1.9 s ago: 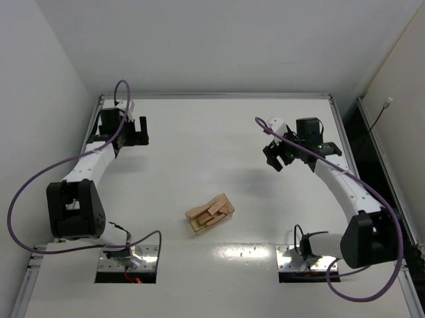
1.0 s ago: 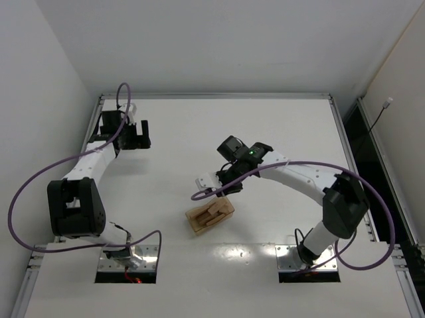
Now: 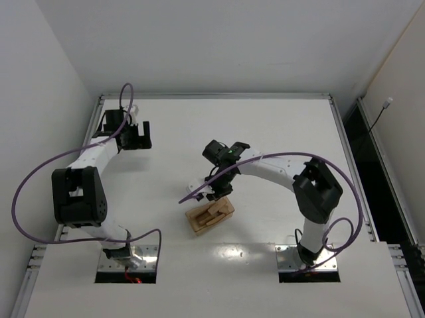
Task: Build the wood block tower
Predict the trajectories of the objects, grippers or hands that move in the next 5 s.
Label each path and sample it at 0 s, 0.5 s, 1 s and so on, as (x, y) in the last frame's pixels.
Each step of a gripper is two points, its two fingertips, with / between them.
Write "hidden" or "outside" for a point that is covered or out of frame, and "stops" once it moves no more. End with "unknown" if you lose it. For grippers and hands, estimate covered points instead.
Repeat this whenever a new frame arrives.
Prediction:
translucent amber box: (210, 214) (210, 214) (212, 215) (210, 190) (221, 142) (226, 149) (226, 163) (216, 165) (208, 164) (206, 162) (205, 153)
flat wooden plank: (216, 207) (216, 207) (218, 208) hidden hidden (222, 146) (222, 158) (213, 160) (205, 159) (203, 159) (202, 168)
flat wooden plank: (215, 220) (215, 220) (217, 220) (215, 195) hidden (224, 155) (222, 169) (209, 180) (207, 181) (208, 182) hidden
flat wooden plank: (206, 219) (206, 219) (208, 221) (204, 192) hidden (218, 152) (216, 165) (207, 167) (199, 168) (191, 178) (191, 180)
flat wooden plank: (198, 212) (198, 212) (200, 215) (197, 187) (213, 133) (217, 141) (216, 155) (208, 157) (199, 158) (195, 159) (195, 172)
thick darker wooden block: (205, 216) (205, 216) (206, 218) hidden hidden (230, 151) (230, 164) (222, 166) (214, 165) (213, 162) hidden
small plain wooden block: (224, 210) (224, 210) (226, 210) hidden hidden (238, 154) (238, 165) (230, 167) (222, 164) (221, 162) hidden
robot's left gripper: (132, 145)/(152, 144) (130, 145)/(150, 144) (130, 145)/(150, 144) (128, 145)/(149, 143) (118, 142)/(140, 139) stops
robot's right gripper: (214, 201)/(213, 199) (213, 201)/(212, 199) (214, 201)/(214, 201) (216, 186)/(216, 186) (229, 140)/(229, 140) (230, 145)/(230, 145) (234, 171)/(234, 171) (222, 167)/(222, 167) (216, 167)/(216, 167) (211, 163)/(211, 163) (207, 144)/(207, 144)

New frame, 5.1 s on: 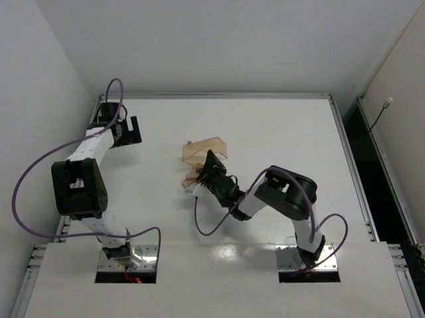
translucent amber box: (205, 151) (200, 142) (215, 101) (254, 120) (288, 117) (301, 118) stops
tiny wooden piece: (189, 142) (165, 128) (157, 125) (157, 125) hidden hidden hidden hidden (157, 125) stops
robot's left gripper: (117, 146)/(138, 141) (116, 147)/(137, 143) (118, 148)/(139, 144) (131, 140)/(152, 140) (143, 135)/(164, 138) (147, 138)/(168, 142) (147, 138)/(167, 142) (143, 141)/(164, 145) (128, 141)/(150, 142) stops
robot's right gripper: (209, 152)/(209, 152) (205, 144)/(205, 144) (218, 100)/(218, 100) (265, 123)/(265, 123) (303, 117)/(303, 117) (310, 121)/(310, 121) (299, 120)/(314, 121) (258, 131)/(272, 121) (218, 182)/(220, 166) (211, 192)/(211, 179) (208, 190)/(208, 179)

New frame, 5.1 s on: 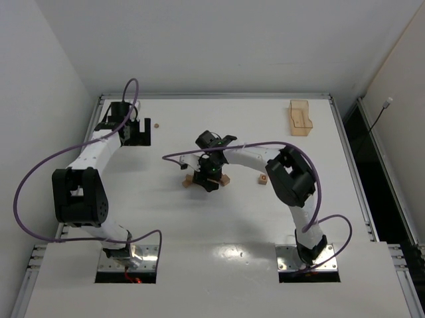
flat wooden plank: hidden hidden hidden (206, 131) hidden (234, 155) (234, 155) (234, 155) hidden (234, 155) (234, 155)
flat wooden plank: (195, 180) (194, 187) (192, 195) stops
robot's right gripper: (208, 191)/(208, 180) (206, 185)/(207, 182) (211, 182)/(212, 179) (208, 142)/(211, 140) (224, 151)/(228, 150) (231, 162)/(234, 162) (228, 157)/(241, 154) (205, 157)/(206, 149) (205, 185)/(205, 177) (207, 181)/(209, 173) (211, 179)/(212, 175)

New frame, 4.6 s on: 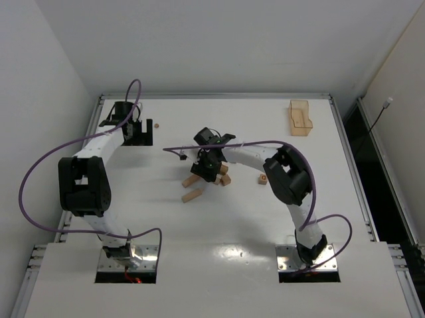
flat wooden plank: (211, 178) (213, 177) (207, 146) (230, 147) (236, 150) (234, 152) (233, 154) (233, 154) (234, 154) (236, 154) (235, 149)
robot's right gripper: (207, 180)/(210, 172) (211, 179)/(212, 177) (202, 156)/(204, 154) (233, 146)/(237, 146) (233, 155)/(236, 156) (232, 154)/(235, 154) (231, 154)/(234, 155) (231, 154)/(235, 154) (230, 155)/(239, 155) (234, 155)/(237, 155) (232, 148)/(236, 148)

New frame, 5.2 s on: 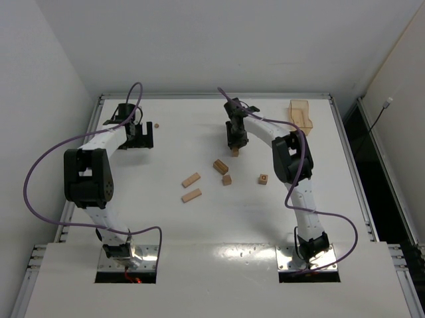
flat wooden plank: (191, 180) (191, 180) (191, 180) (191, 180) hidden (191, 180) (189, 179) (188, 176) (188, 177) (189, 183) (191, 191)
robot's left gripper: (129, 148)/(150, 147) (129, 148)/(150, 147) (146, 152)/(167, 157) (181, 175)/(193, 187) (184, 181)/(193, 189) (186, 177)/(194, 184) (187, 178)/(192, 183) (187, 182)/(189, 184) (187, 178)/(189, 179) (187, 185)/(190, 187) (188, 192)/(191, 194)
robot's right gripper: (232, 148)/(236, 148) (224, 149)/(243, 147) (231, 119)/(252, 112) (269, 122)/(291, 114) (273, 128)/(294, 121) (269, 130)/(289, 124) (267, 132)/(286, 126) stops

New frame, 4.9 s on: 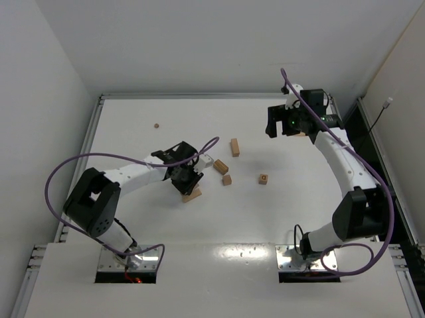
flat wooden plank: (191, 190) (191, 192) (191, 194) (191, 194) (191, 194) (191, 194) (191, 194) (195, 184) (203, 157) (204, 146) (210, 145)
flat wooden plank: (192, 195) (192, 195) (192, 195) (192, 195) (192, 195) (192, 195) (192, 195) (196, 185) (203, 159) (204, 147) (210, 147)
robot's left gripper: (189, 191)/(191, 194) (189, 194)/(191, 196) (190, 196)/(192, 199) (188, 195)/(194, 203) (188, 196)/(194, 204) (191, 196)/(195, 202) (192, 196)/(194, 200) (192, 196)/(194, 199) (205, 151)/(208, 152) (204, 148)/(208, 149) (213, 146)/(216, 147)

